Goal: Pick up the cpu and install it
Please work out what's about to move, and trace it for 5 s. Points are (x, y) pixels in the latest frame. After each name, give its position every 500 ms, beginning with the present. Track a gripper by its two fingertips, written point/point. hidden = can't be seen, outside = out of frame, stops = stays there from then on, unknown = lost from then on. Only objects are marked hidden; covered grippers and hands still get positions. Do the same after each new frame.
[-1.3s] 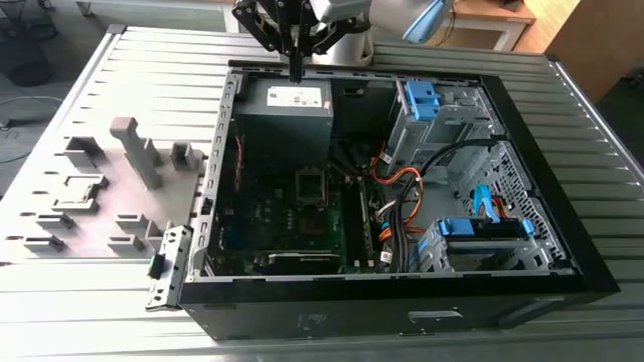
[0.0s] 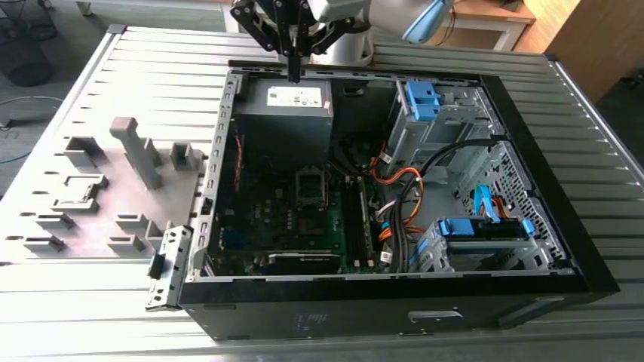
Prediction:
gripper: (296, 79)/(295, 79) (291, 79)/(291, 79) (286, 79)/(286, 79) (280, 79)/(280, 79) (273, 79)/(272, 79) (265, 79)/(264, 79) (257, 79)/(256, 79) (248, 79)/(248, 78) (240, 78)/(240, 78) (232, 78)/(231, 78) (222, 79)/(221, 79)

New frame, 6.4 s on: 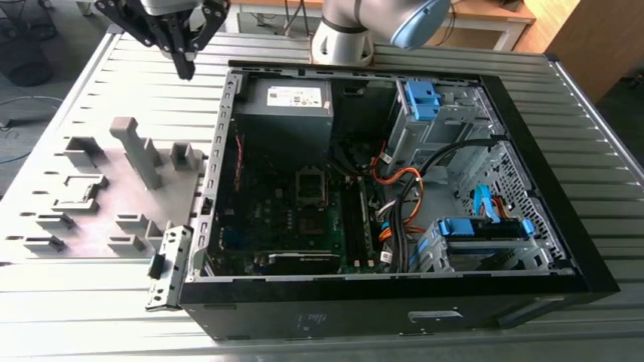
gripper: (189, 79)/(188, 79) (178, 79)/(177, 79) (170, 79)/(169, 79) (161, 79)/(160, 79) (151, 79)/(151, 79) (142, 79)/(141, 79) (132, 79)/(132, 79) (124, 79)/(124, 79) (118, 79)/(117, 79) (112, 79)/(112, 79) (109, 79)/(109, 79)

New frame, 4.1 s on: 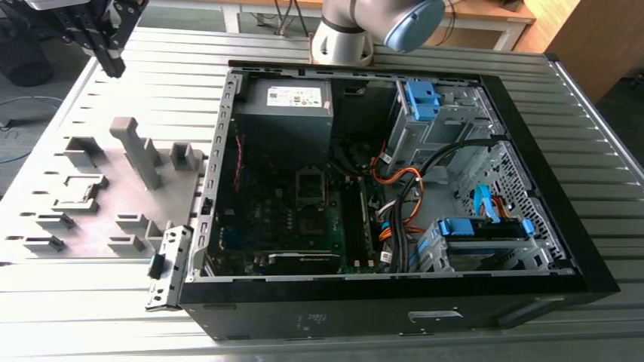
gripper: (117, 79)/(116, 79) (112, 79)/(111, 79) (109, 79)/(108, 79) (103, 80)/(102, 80) (97, 81)/(97, 81) (92, 82)/(91, 82) (86, 83)/(86, 83) (81, 84)/(80, 84) (76, 86)/(75, 86) (72, 87)/(71, 87) (70, 88)/(69, 88)

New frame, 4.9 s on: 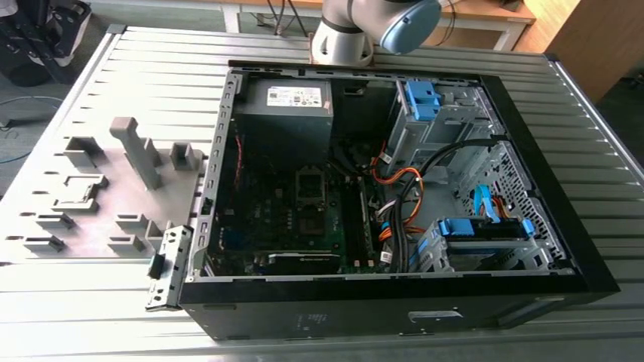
gripper: (70, 88)/(70, 88) (69, 88)/(69, 88) (69, 89)/(68, 89) (69, 89)/(68, 89) (68, 89)/(68, 89) (67, 91)/(67, 91) (66, 93)/(66, 93) (66, 93)/(65, 93) (67, 95)/(67, 95) (69, 98)/(68, 98) (71, 102)/(70, 102)

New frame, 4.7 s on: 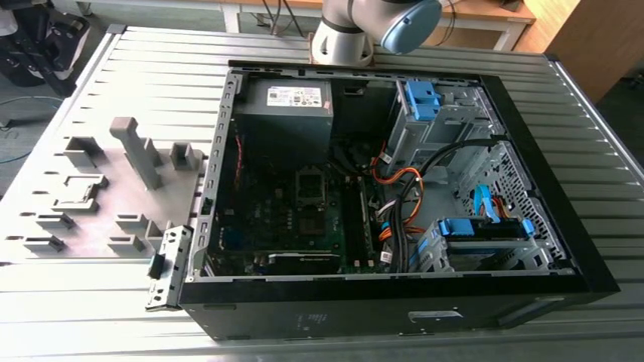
gripper: (70, 100)/(69, 100) (72, 103)/(71, 103) (72, 104)/(71, 104) (72, 104)/(71, 104) (71, 107)/(70, 107) (70, 112)/(70, 112) (71, 117)/(70, 117) stops

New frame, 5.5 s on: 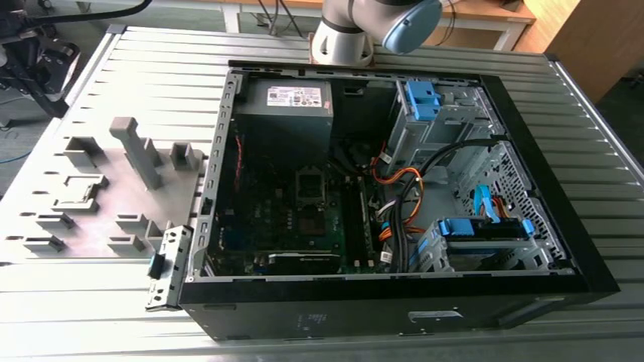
gripper: (62, 121)/(61, 121) (61, 126)/(60, 126) (58, 130)/(58, 130) (56, 134)/(56, 134) (55, 139)/(54, 139) (55, 142)/(55, 142) (56, 146)/(55, 146) (56, 149)/(56, 149) (57, 152)/(57, 152) (58, 155)/(58, 155) (59, 158)/(59, 158)

